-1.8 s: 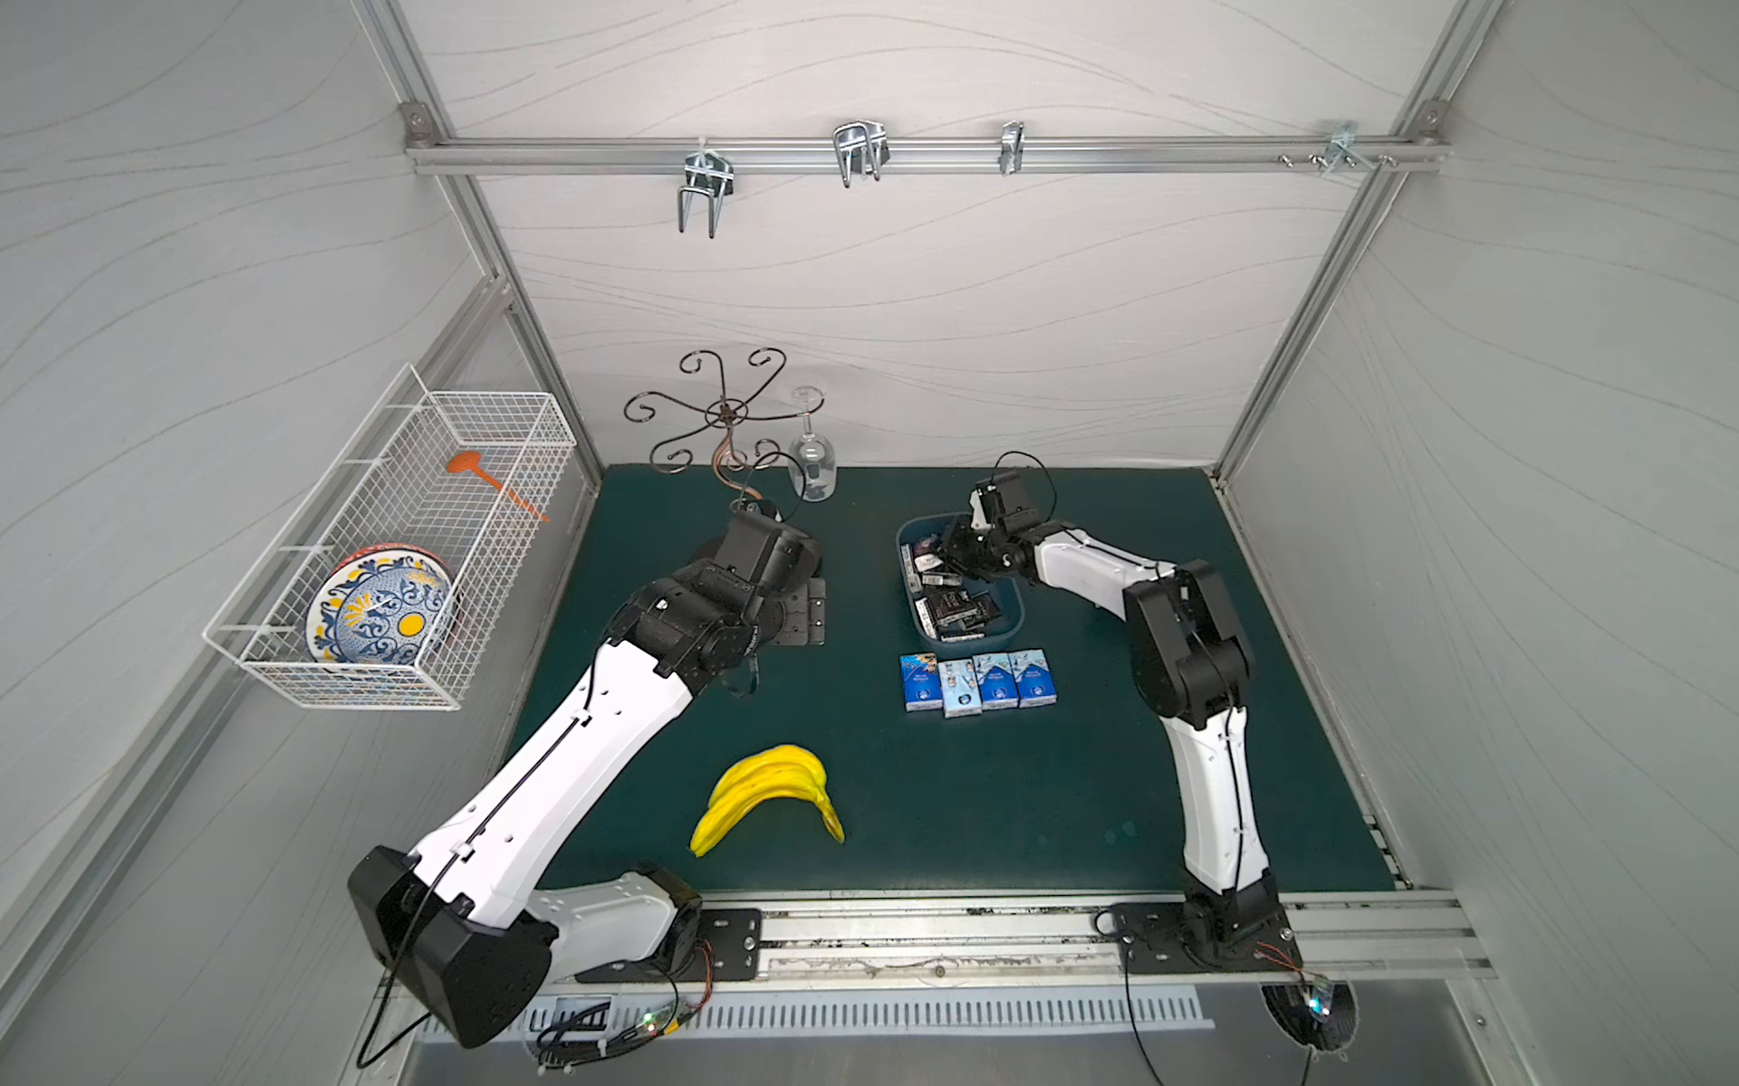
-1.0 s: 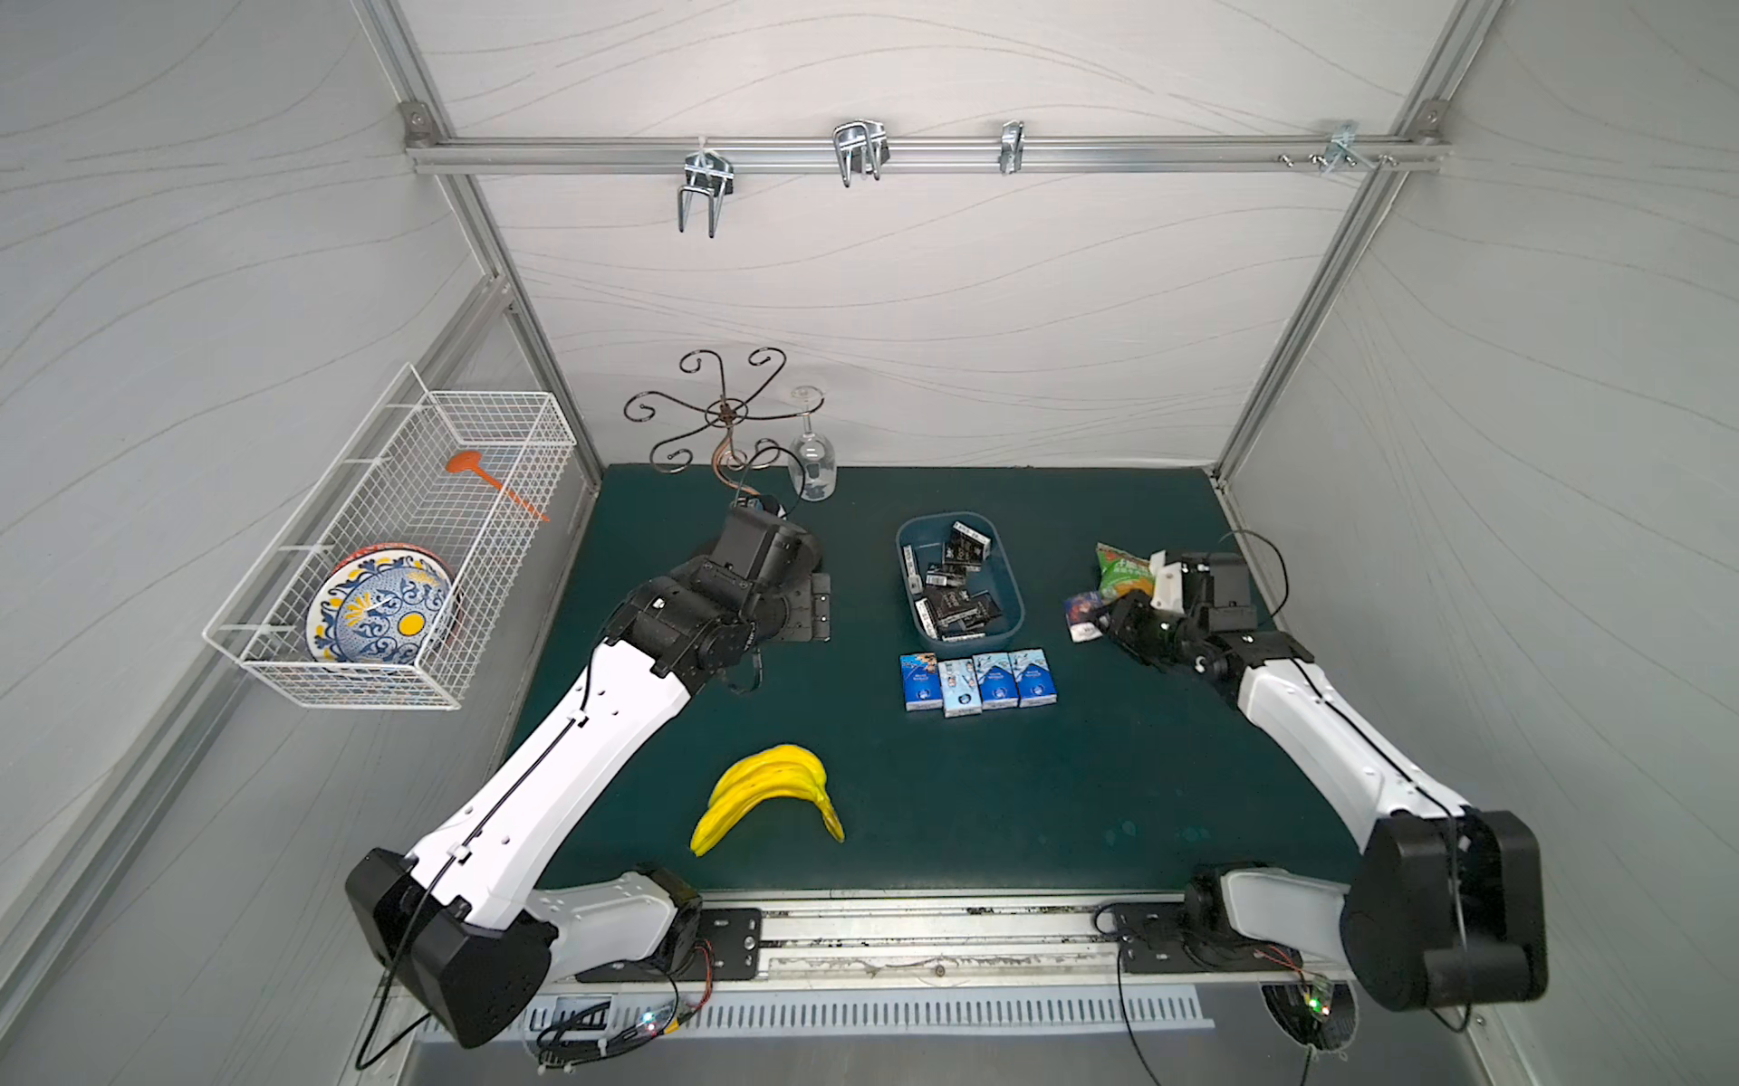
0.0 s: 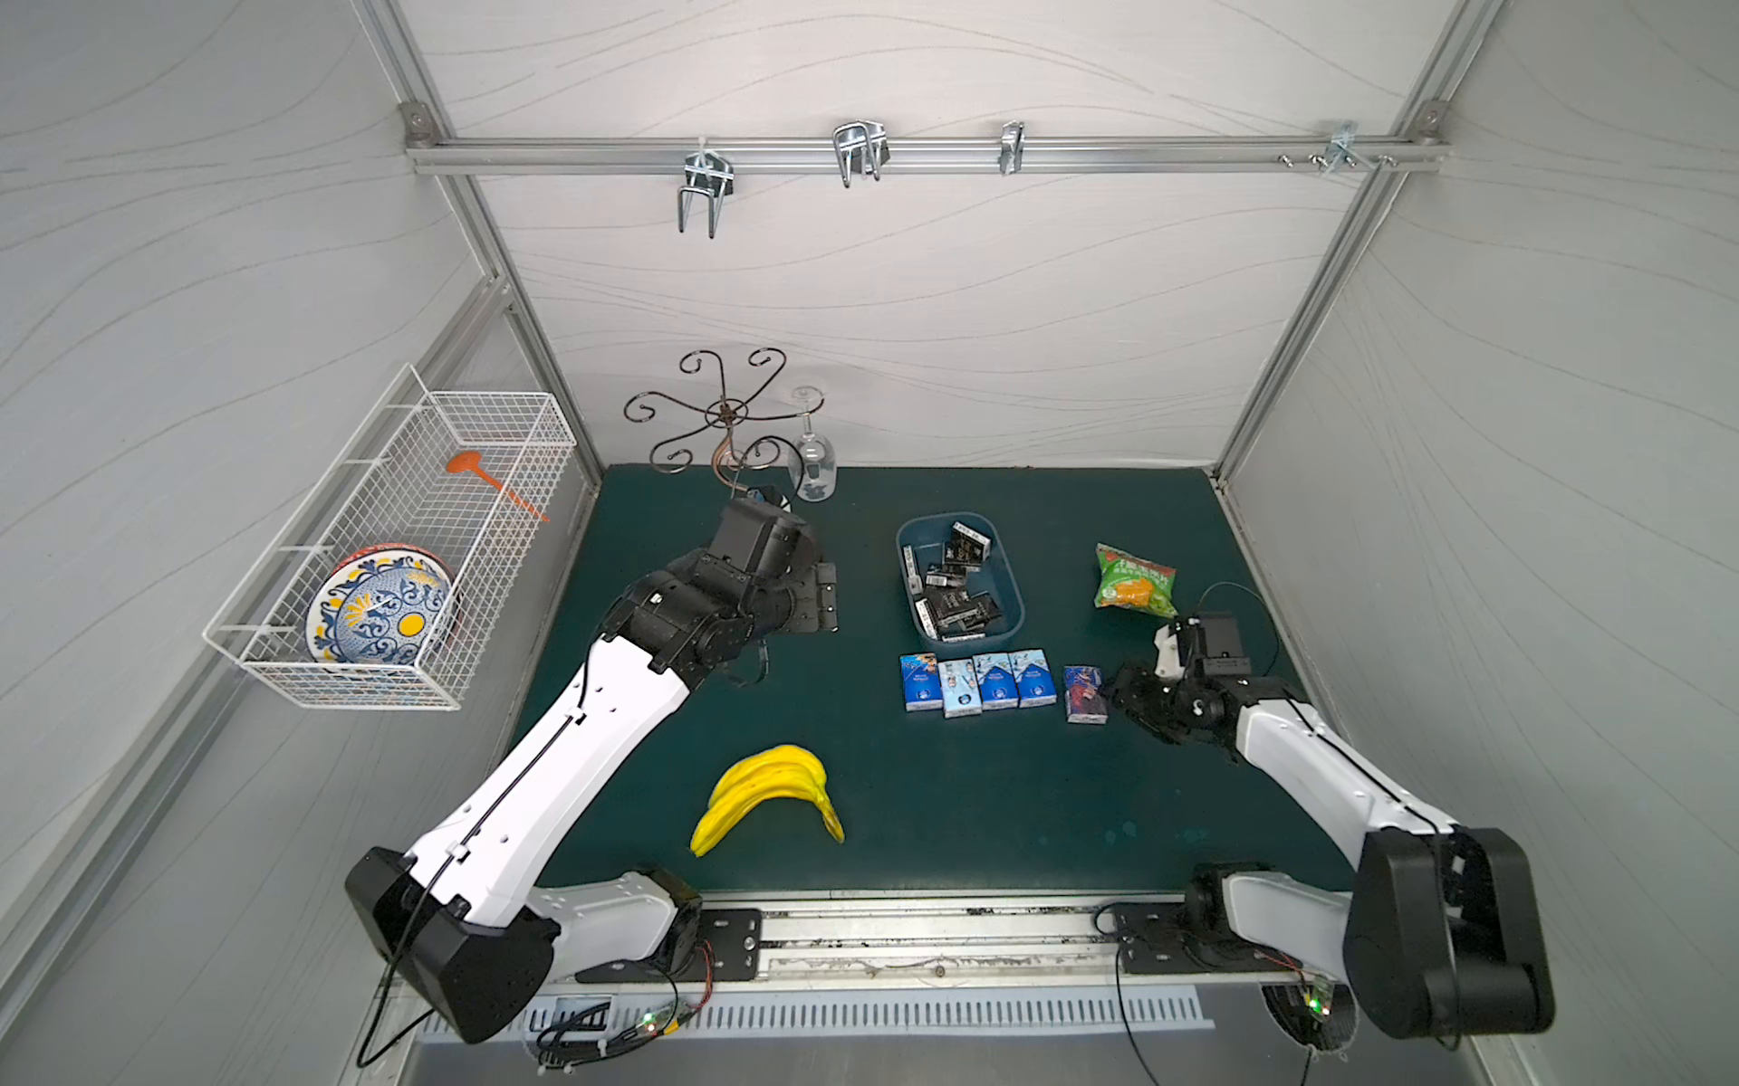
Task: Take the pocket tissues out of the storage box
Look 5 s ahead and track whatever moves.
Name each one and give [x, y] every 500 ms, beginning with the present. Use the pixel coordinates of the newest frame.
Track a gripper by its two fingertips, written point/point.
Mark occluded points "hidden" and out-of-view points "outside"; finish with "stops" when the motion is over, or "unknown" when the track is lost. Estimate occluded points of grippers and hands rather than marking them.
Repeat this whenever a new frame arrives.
purple tissue pack: [1084, 695] [1083, 692] [1082, 689] [1080, 685] [1072, 677] [1064, 669] [1062, 668] [1062, 668] [1062, 668] hidden hidden
right gripper: [1109, 703]/[1109, 681] [1099, 695]/[1098, 677] [1089, 688]/[1087, 672] [1080, 680]/[1077, 667] [1072, 672]/[1069, 660] [1064, 664]/[1061, 653] [1031, 614]/[1026, 600] [996, 564]/[987, 548] [976, 563]/[963, 548] [974, 589]/[962, 575] [984, 635]/[977, 618]

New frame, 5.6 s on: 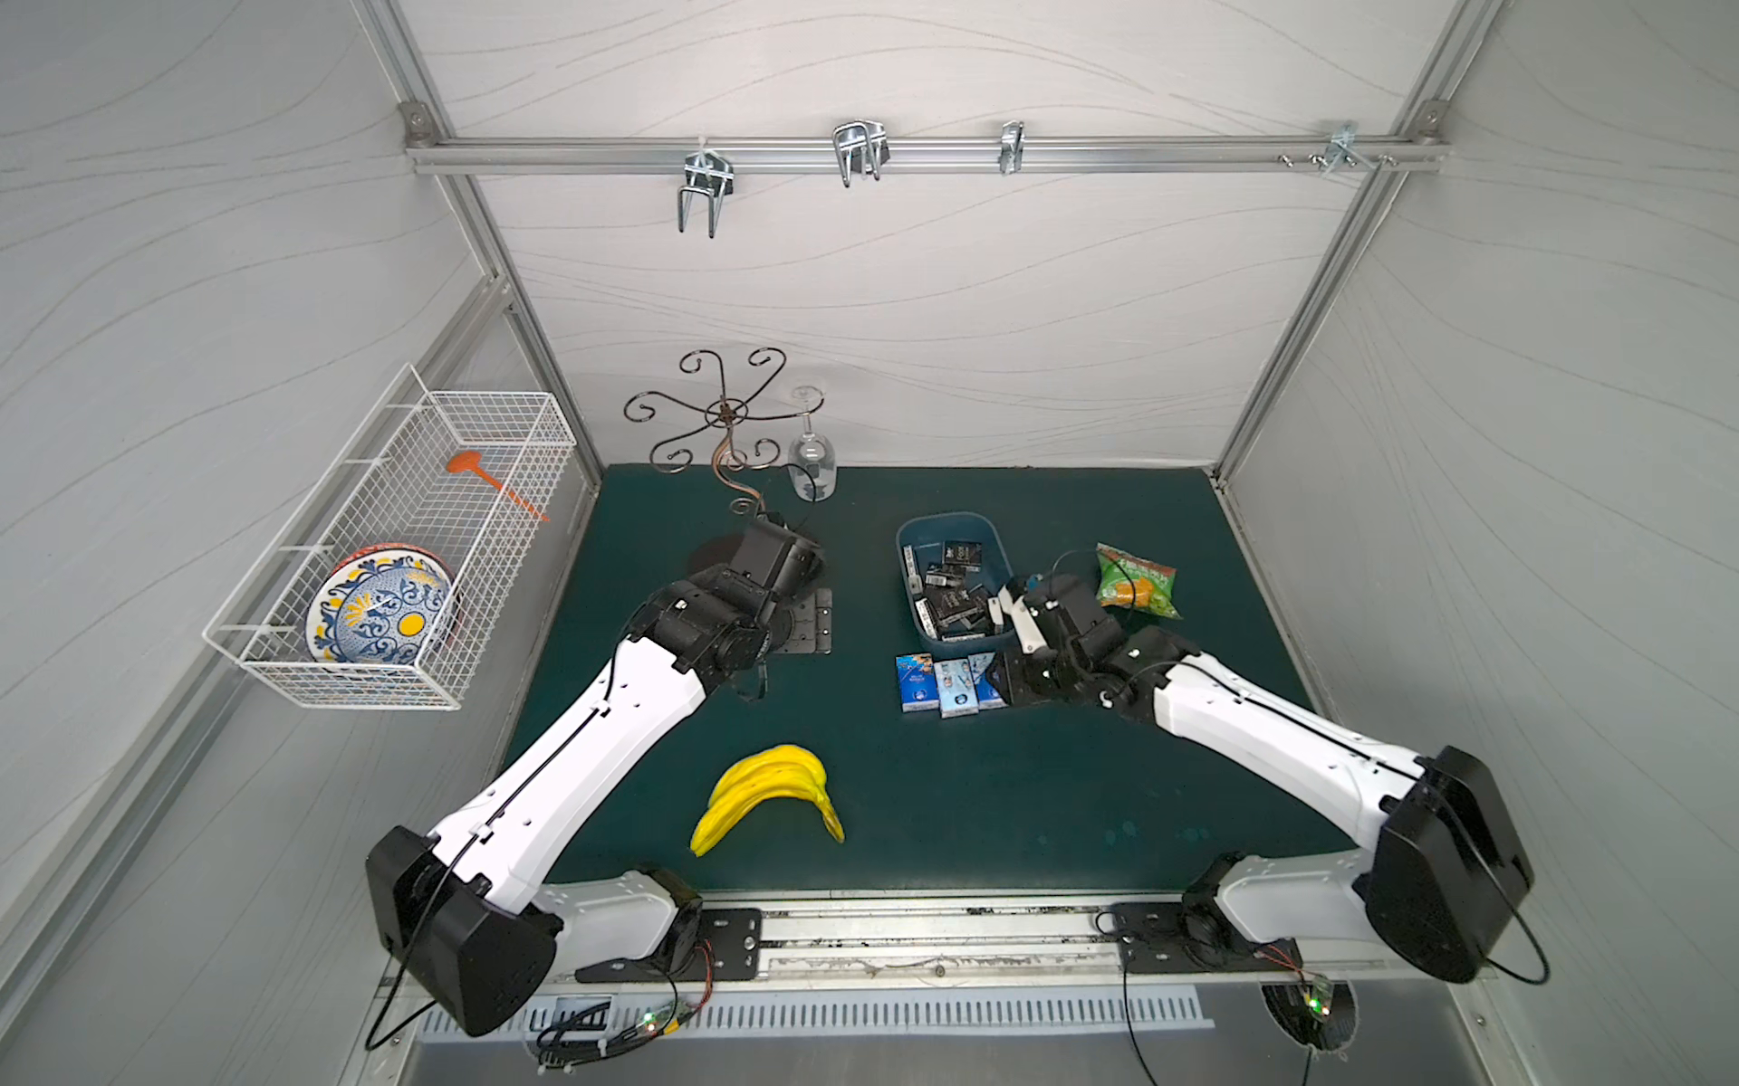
black tissue pack: [962, 562] [961, 564] [960, 566] [957, 604] [950, 696] [944, 788] [944, 808] [945, 809] [940, 795] stops
right gripper: [997, 690]/[995, 671] [991, 652]/[985, 634] [985, 614]/[976, 598] [978, 622]/[967, 607] [969, 697]/[958, 685] [961, 772]/[950, 764] [956, 802]/[946, 788] [951, 820]/[943, 798] [945, 806]/[937, 787] [948, 779]/[940, 766] [941, 784]/[932, 769]

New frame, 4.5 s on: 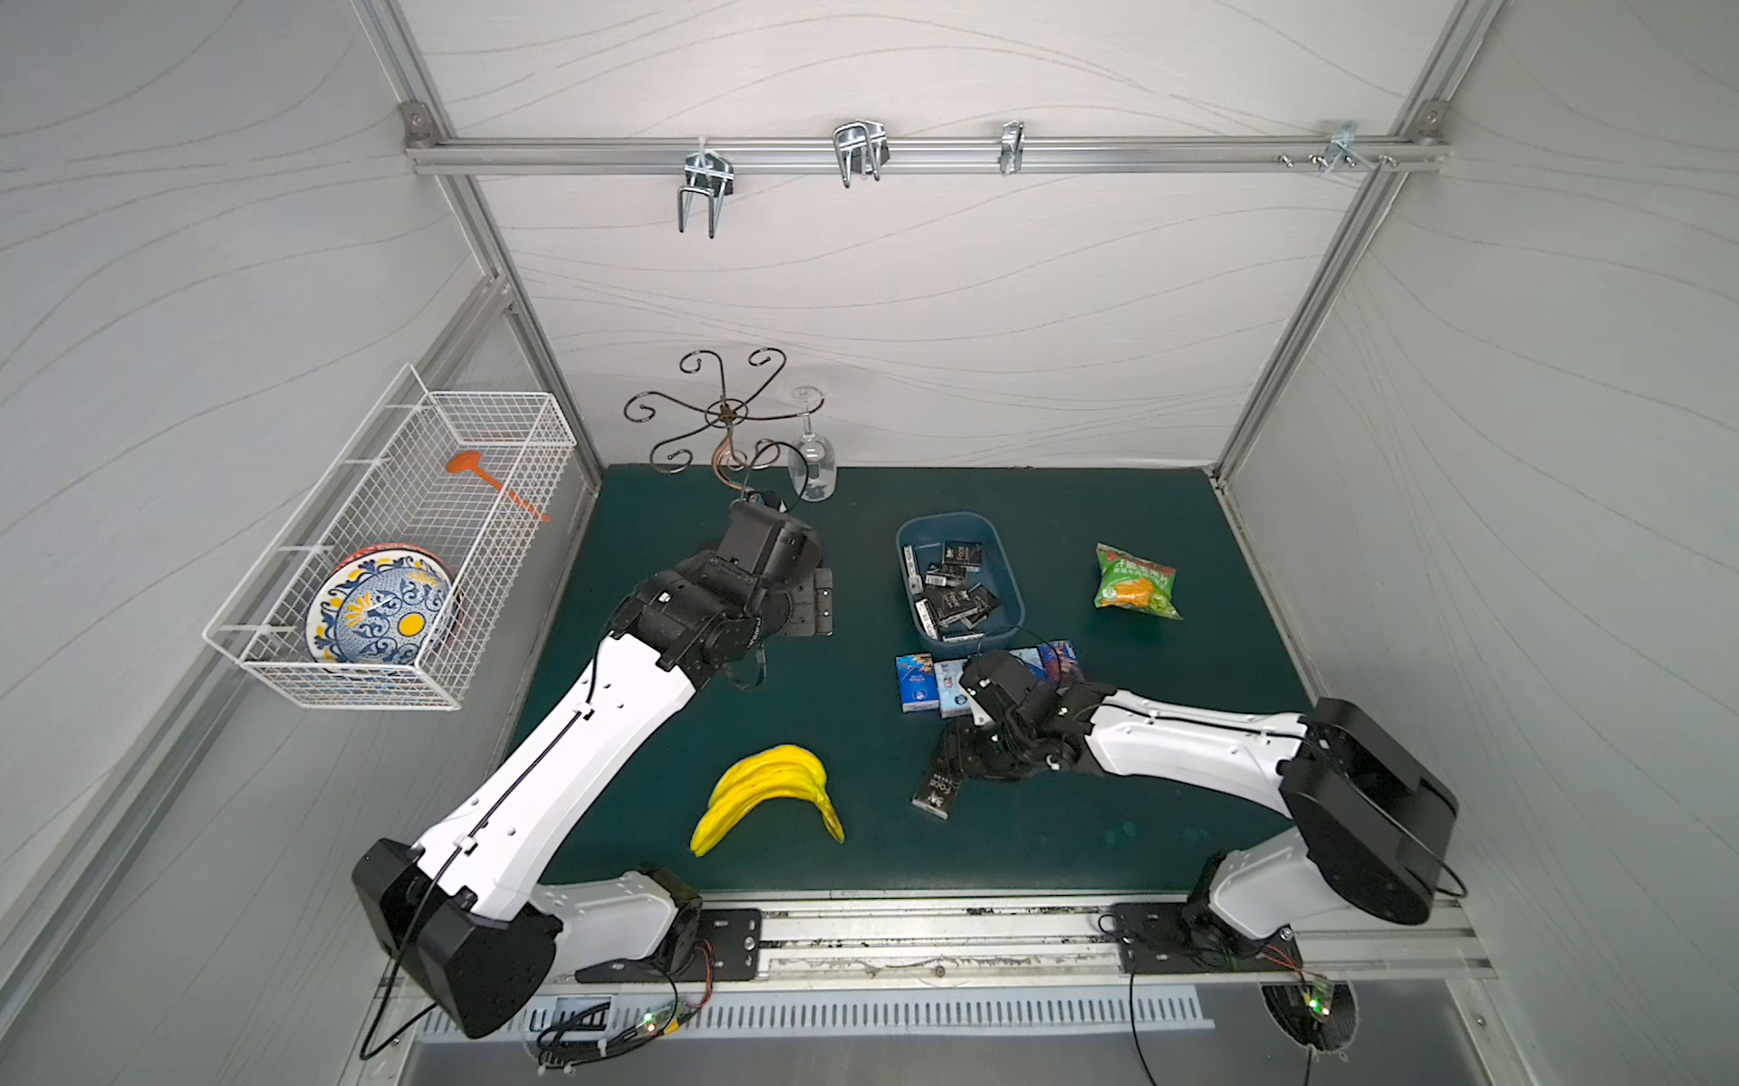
black tissue pack: [937, 793] [933, 791] [928, 789] [924, 786] [926, 781] [923, 761] [922, 746] stops
right gripper: [948, 779]/[940, 766] [941, 784]/[932, 769] [933, 789]/[925, 771] [928, 792]/[920, 773] [933, 789]/[927, 770] [933, 768]/[928, 749] [933, 751]/[928, 733] stops

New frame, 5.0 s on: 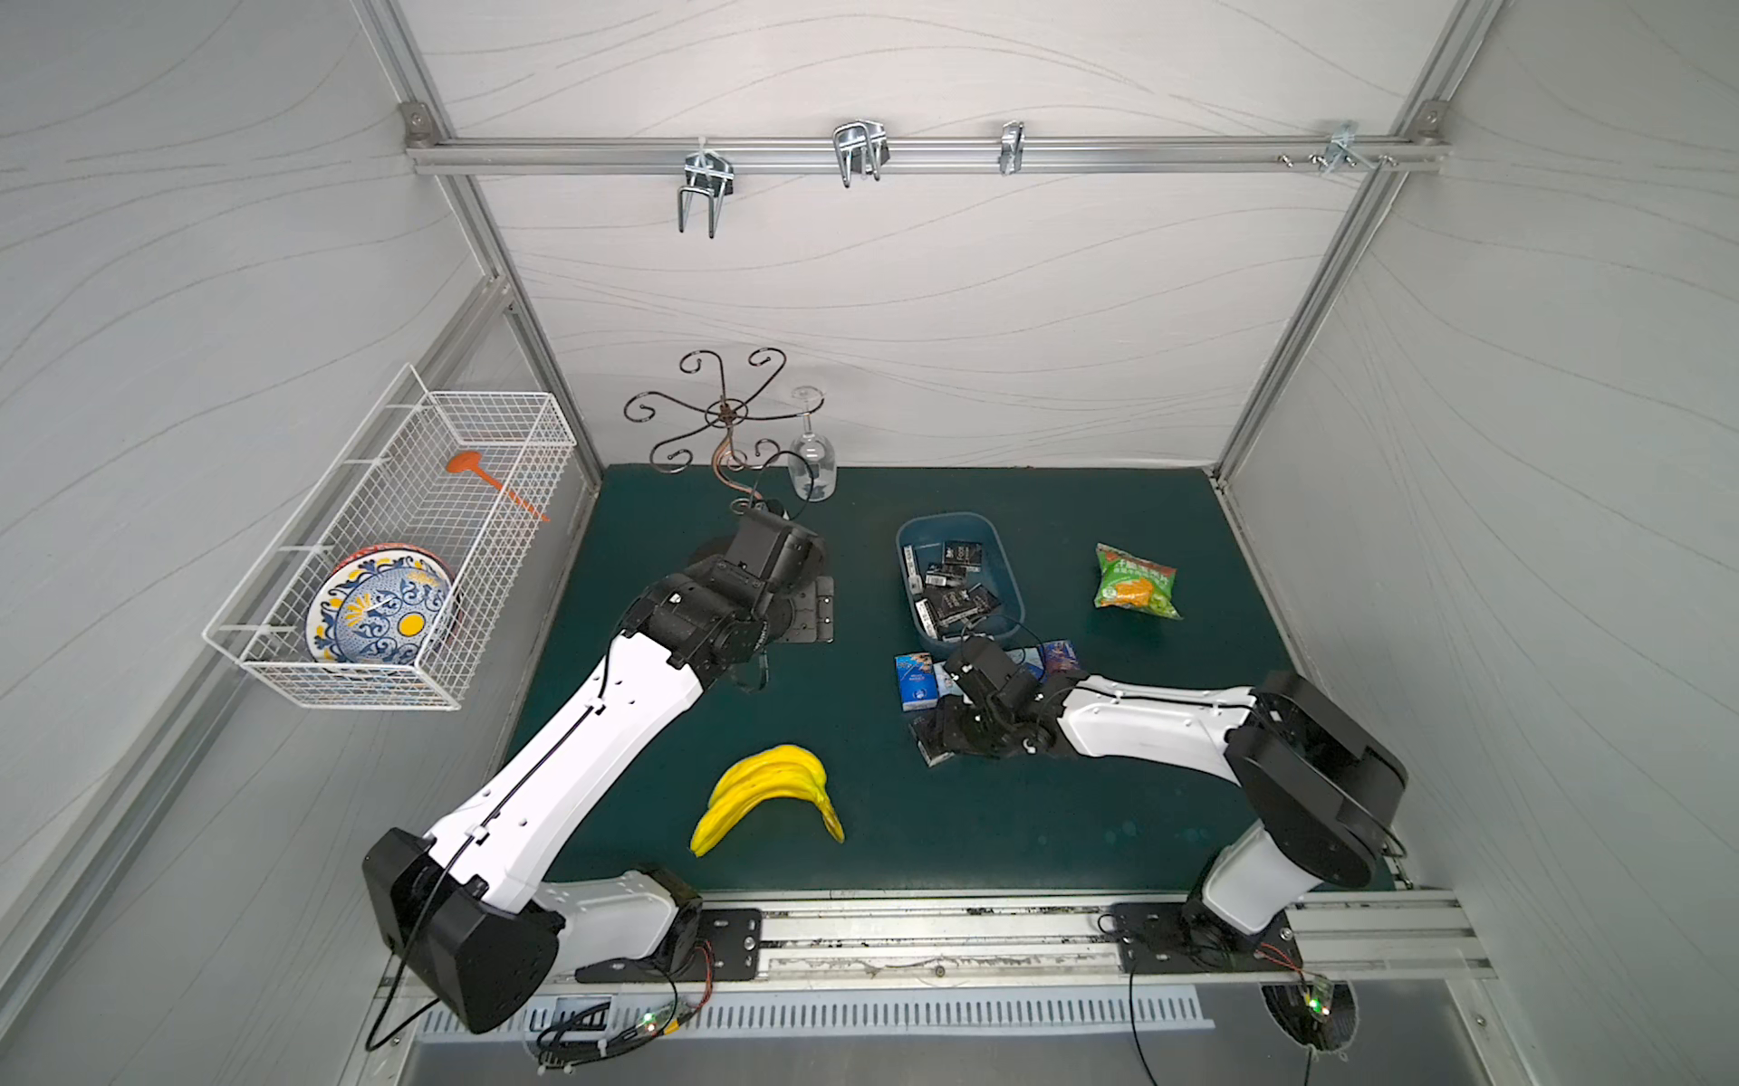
right gripper: [937, 747]/[932, 728] [934, 741]/[928, 722] [944, 741]/[939, 722] [937, 777]/[928, 753] [924, 790]/[915, 765] [910, 781]/[904, 759] [915, 755]/[910, 734] [940, 646]/[934, 625] [960, 593]/[952, 575] stops

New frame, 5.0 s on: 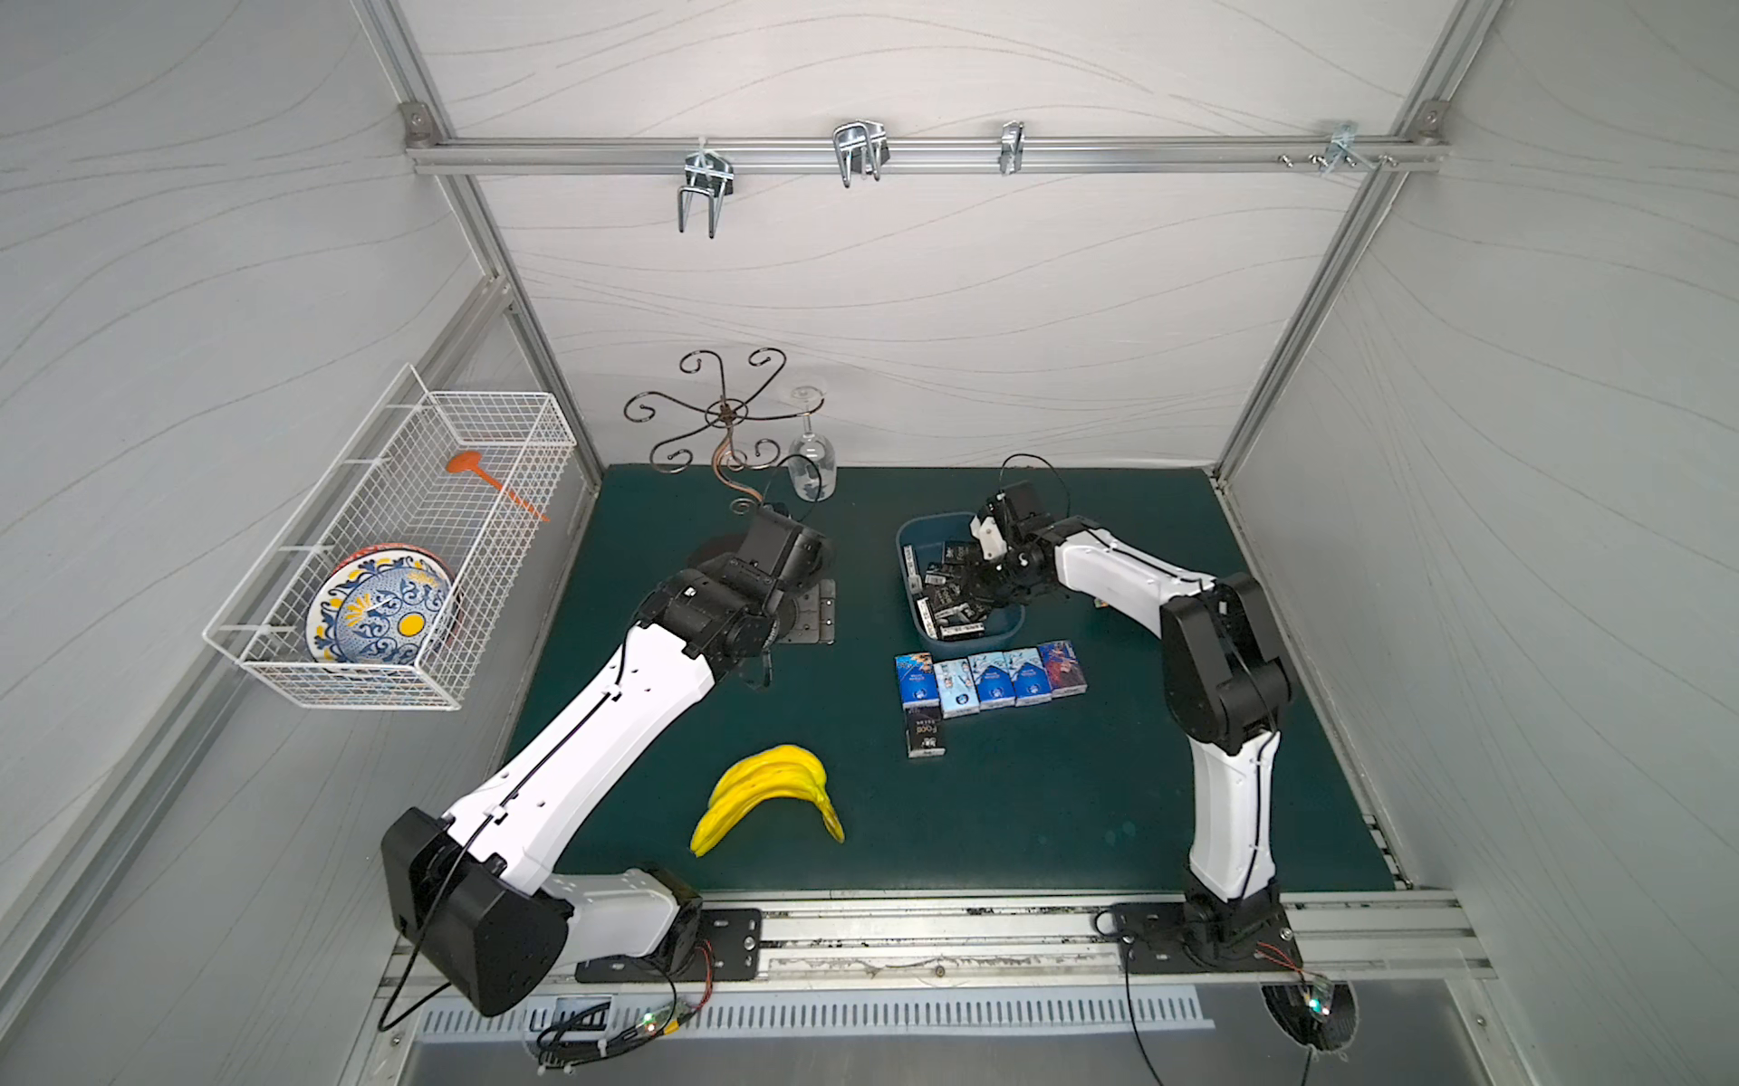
black tissue pack: [948, 597] [982, 595] [975, 738] [989, 782] [986, 785] [985, 780] [977, 762] stops
right gripper: [965, 600]/[956, 584] [1003, 600]/[997, 584] [1003, 738]/[997, 719] [1013, 776]/[1005, 760] [1008, 785]/[1000, 768] [1011, 811]/[1001, 787] [1001, 782]/[993, 760] [999, 773]/[991, 753] [997, 766]/[989, 747] stops

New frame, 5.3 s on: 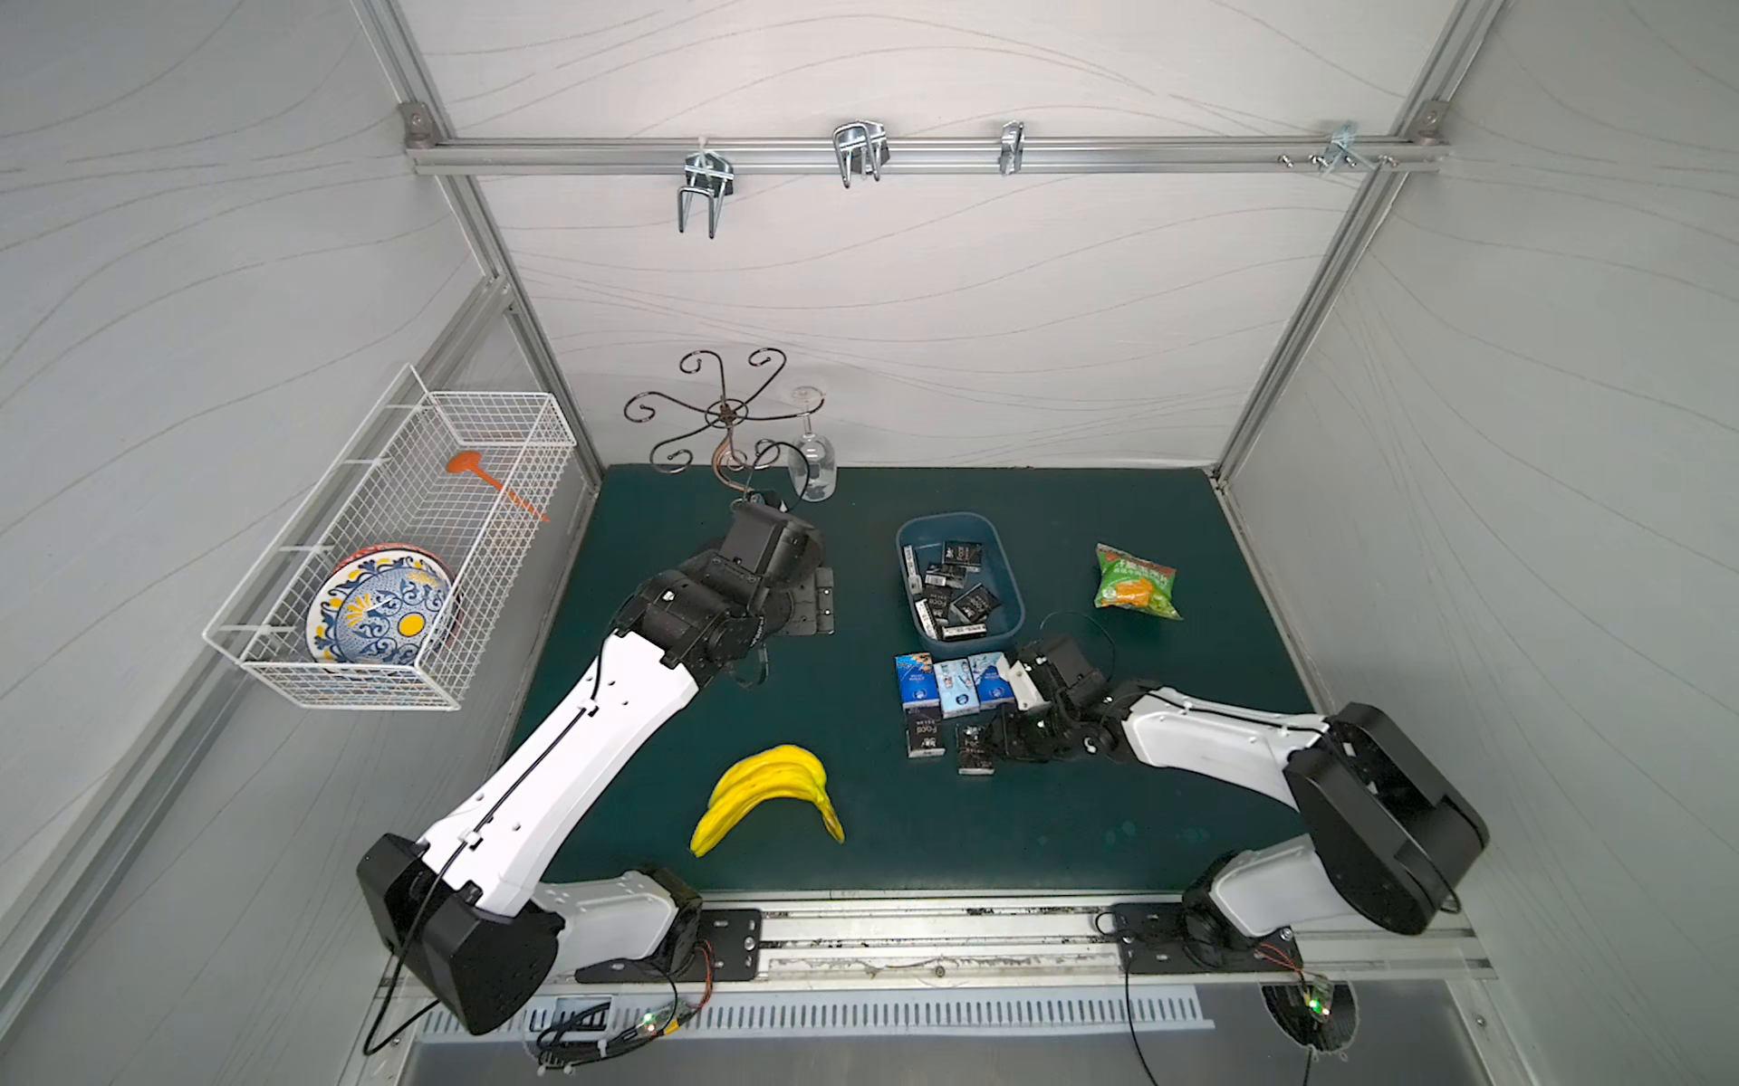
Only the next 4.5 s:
right gripper: [992, 752]/[989, 730] [987, 743]/[984, 724] [982, 739]/[979, 720] [979, 734]/[976, 715] [978, 730]/[975, 711] [973, 706]/[970, 687] [937, 622]/[929, 600] [939, 622]/[927, 602] [949, 614]/[937, 594] [965, 600]/[954, 578]

